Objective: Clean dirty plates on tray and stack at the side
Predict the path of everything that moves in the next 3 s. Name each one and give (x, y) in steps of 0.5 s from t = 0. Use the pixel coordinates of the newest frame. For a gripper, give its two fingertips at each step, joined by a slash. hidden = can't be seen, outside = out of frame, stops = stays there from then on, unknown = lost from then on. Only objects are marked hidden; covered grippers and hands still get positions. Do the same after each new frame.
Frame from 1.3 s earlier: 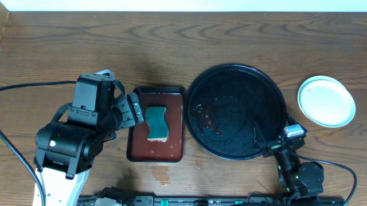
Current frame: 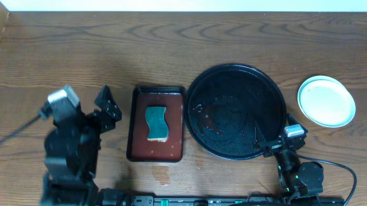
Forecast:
robot's left gripper: (77, 100)/(104, 88) (76, 119)/(101, 110) (88, 119)/(110, 111) (91, 123)/(114, 113) stops

